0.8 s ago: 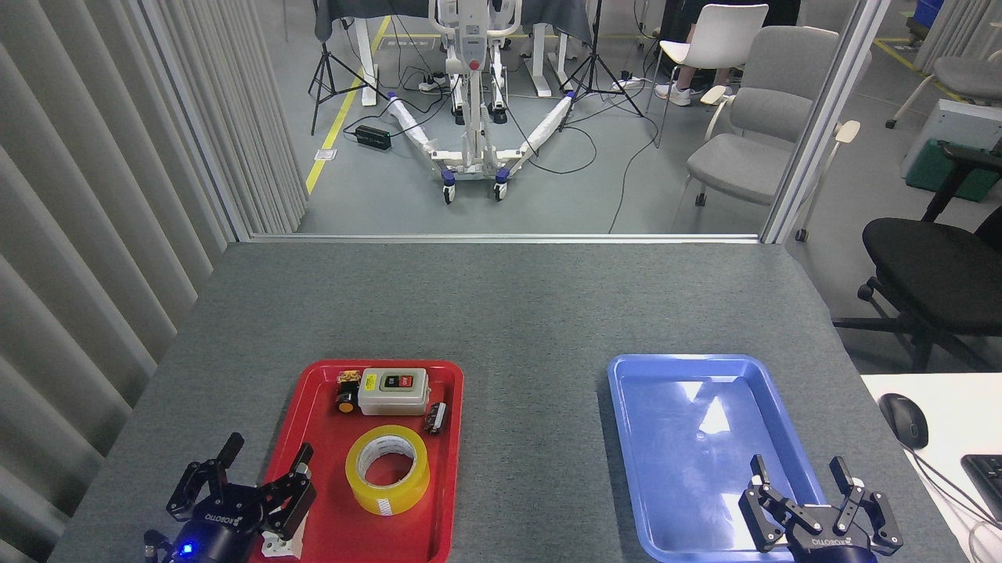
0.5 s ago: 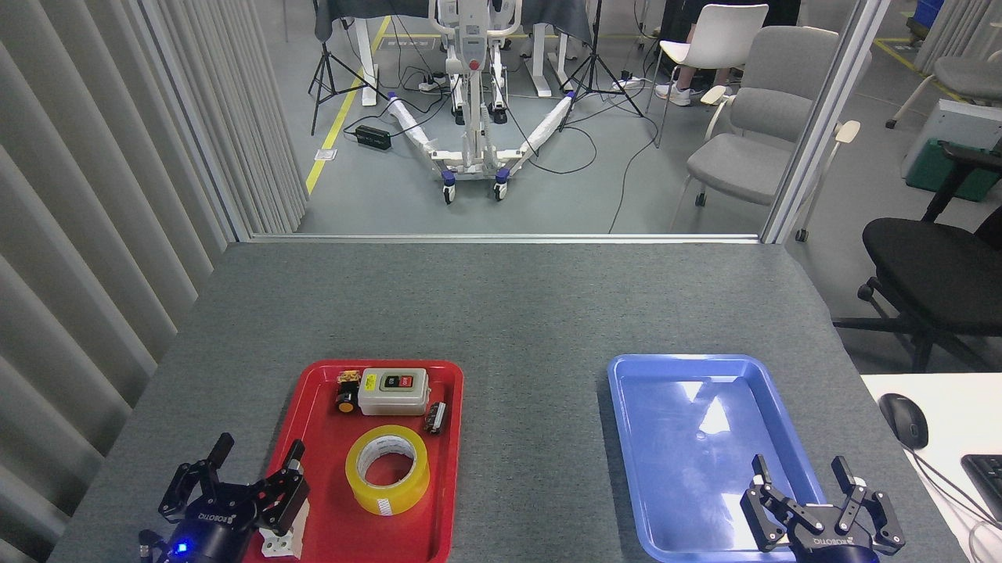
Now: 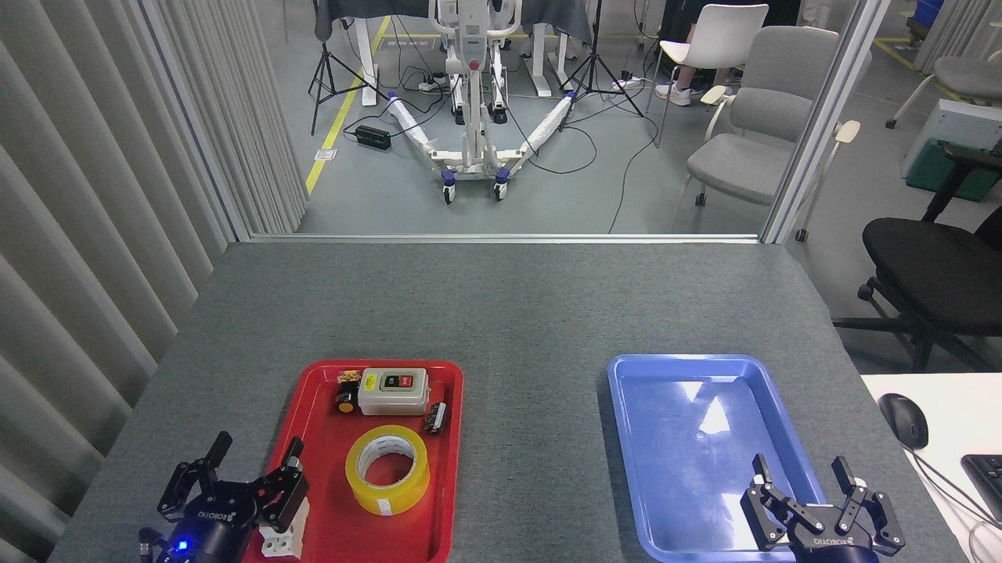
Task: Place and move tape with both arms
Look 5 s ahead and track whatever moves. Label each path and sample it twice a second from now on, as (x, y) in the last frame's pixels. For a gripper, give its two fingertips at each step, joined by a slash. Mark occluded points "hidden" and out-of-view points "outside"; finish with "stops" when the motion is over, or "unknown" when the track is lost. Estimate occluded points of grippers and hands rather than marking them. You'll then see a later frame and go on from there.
yellow tape roll: (388, 469) (388, 469) (388, 469) (388, 469) (388, 469) (389, 473) (396, 472) (440, 420) (510, 402) (571, 435) (601, 454)
robot's left gripper: (235, 429)/(300, 435) (241, 429)/(305, 434) (306, 410)/(362, 425) (314, 443)/(358, 443) (335, 453)/(379, 454) (345, 465)/(376, 466) (369, 473)/(369, 473) (401, 400)/(401, 400) (498, 388)/(498, 388) (583, 439)/(583, 439) (592, 445)/(592, 445)
robot's right gripper: (832, 459)/(758, 458) (832, 458)/(758, 457) (831, 462)/(758, 461) (829, 463)/(755, 462) (831, 465)/(757, 464) (830, 465)/(756, 464) (829, 465)/(756, 465) (829, 465)/(755, 465) (829, 467)/(756, 466) (755, 448)/(699, 481) (729, 455)/(690, 504)

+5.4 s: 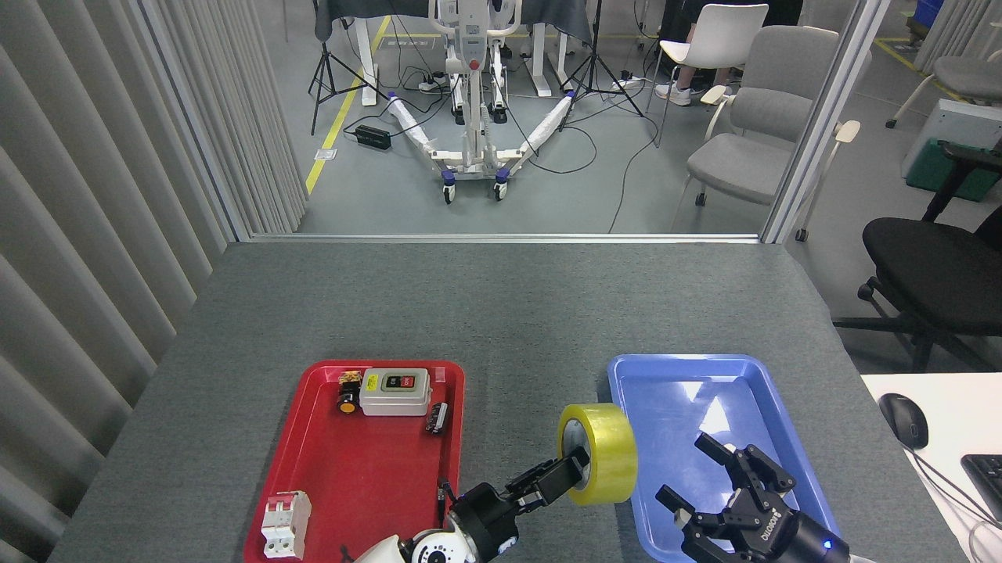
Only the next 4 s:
yellow tape roll: (596, 454) (600, 457) (604, 462) (616, 461) (646, 456) (693, 440) (747, 425) (747, 431) (731, 419)
robot's left gripper: (590, 447)/(590, 447) (594, 453)/(594, 453) (597, 455)/(597, 455) (576, 460)/(596, 460) (552, 437)/(572, 438) (380, 361)/(407, 358) (252, 393)/(291, 383) (226, 411)/(270, 397) (238, 411)/(282, 399)
robot's right gripper: (698, 439)/(663, 489) (654, 445)/(624, 500) (610, 461)/(591, 499) (593, 478)/(593, 478) (596, 477)/(596, 477) (646, 445)/(646, 445) (722, 432)/(718, 435) (737, 416)/(687, 428) (750, 421)/(696, 430)

